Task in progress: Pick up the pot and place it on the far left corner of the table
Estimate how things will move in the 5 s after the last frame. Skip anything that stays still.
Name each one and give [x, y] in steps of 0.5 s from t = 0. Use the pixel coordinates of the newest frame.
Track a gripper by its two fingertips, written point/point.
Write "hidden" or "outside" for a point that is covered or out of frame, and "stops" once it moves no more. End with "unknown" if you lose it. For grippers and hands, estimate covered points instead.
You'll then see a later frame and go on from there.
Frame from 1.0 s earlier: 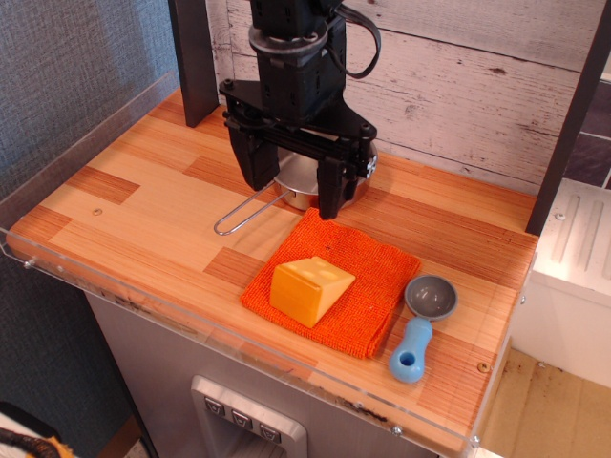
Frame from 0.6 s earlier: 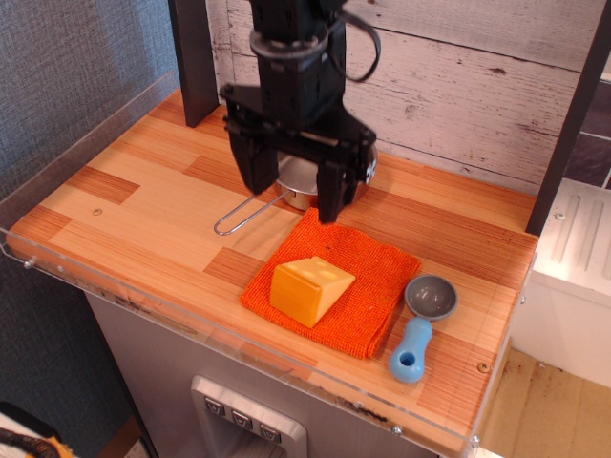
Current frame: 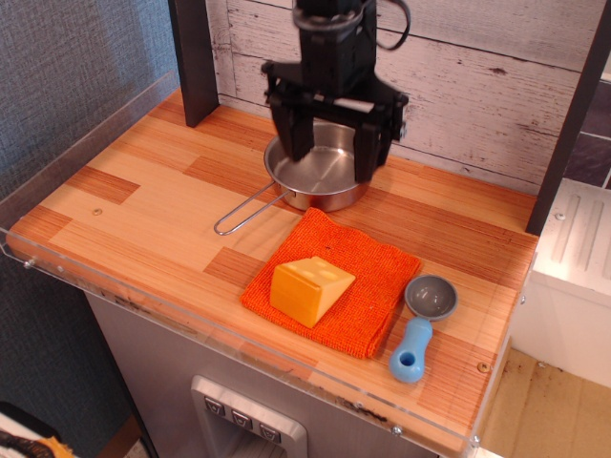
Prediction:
small steel pot with wire handle: [318, 170] [318, 170] [322, 169] [299, 153] [225, 88] [178, 114] [196, 140] [209, 140] [216, 139] stops
black robot gripper: [299, 158]/[363, 181] [305, 181]/[364, 204] [325, 193]/[368, 215] [331, 180]/[347, 188] [264, 108]/[277, 114] [211, 132]/[225, 138] [226, 156]/[240, 162] [240, 163]/[259, 171] [211, 115]/[260, 133] [217, 96]/[271, 112] [221, 103]/[277, 120]

